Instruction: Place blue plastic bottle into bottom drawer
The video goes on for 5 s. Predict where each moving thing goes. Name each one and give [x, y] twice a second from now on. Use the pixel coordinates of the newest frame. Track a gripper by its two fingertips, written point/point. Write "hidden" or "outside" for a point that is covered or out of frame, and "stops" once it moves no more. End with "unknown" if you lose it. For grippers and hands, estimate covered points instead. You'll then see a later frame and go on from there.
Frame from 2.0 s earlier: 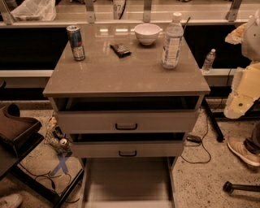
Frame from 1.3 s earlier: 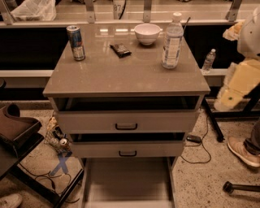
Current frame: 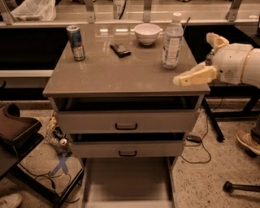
clear plastic bottle with blue and white label: [173, 42] [173, 42] [173, 42] [173, 42] [173, 42] [173, 42] [173, 41] [177, 38] [175, 38] [176, 37] [183, 32]
white robot gripper with yellow fingers: [175, 81]/[209, 36] [169, 76]/[205, 33] [165, 69]/[202, 36] [162, 62]/[198, 42] [161, 58]/[195, 45] [162, 53]/[192, 40] [163, 47]/[188, 36] [167, 43]/[181, 36] [166, 43]/[179, 36] [166, 42]/[180, 35] [172, 39]/[187, 31]

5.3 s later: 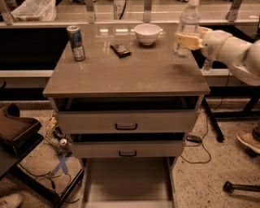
clear plastic bottle with blue and white label: [187, 29] [194, 46] [193, 76] [187, 103] [181, 114] [168, 124] [147, 147] [132, 164] [126, 171] [122, 175] [116, 178]
white robot gripper with yellow fingers: [176, 36]/[191, 28] [183, 55]/[199, 44] [180, 87]/[199, 71] [175, 113]/[194, 97] [170, 124]/[188, 107] [159, 135]/[173, 116] [140, 158]/[150, 136] [127, 174]/[132, 153] [121, 182]/[126, 161] [117, 186]/[122, 166] [112, 188]/[116, 169]

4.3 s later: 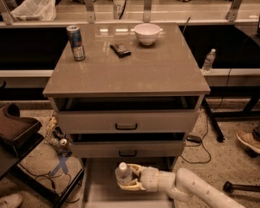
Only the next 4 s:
clear plastic bottle with blue and white label: [123, 174] [118, 177] [112, 179] [108, 182] [107, 185] stops
white robot gripper with yellow fingers: [119, 186]/[123, 165] [114, 188]/[118, 168] [109, 190]/[113, 172] [105, 192]/[109, 175] [104, 193]/[108, 178] [104, 196]/[107, 180] [104, 196]/[107, 180] [104, 197]/[108, 179] [104, 198]/[110, 178]

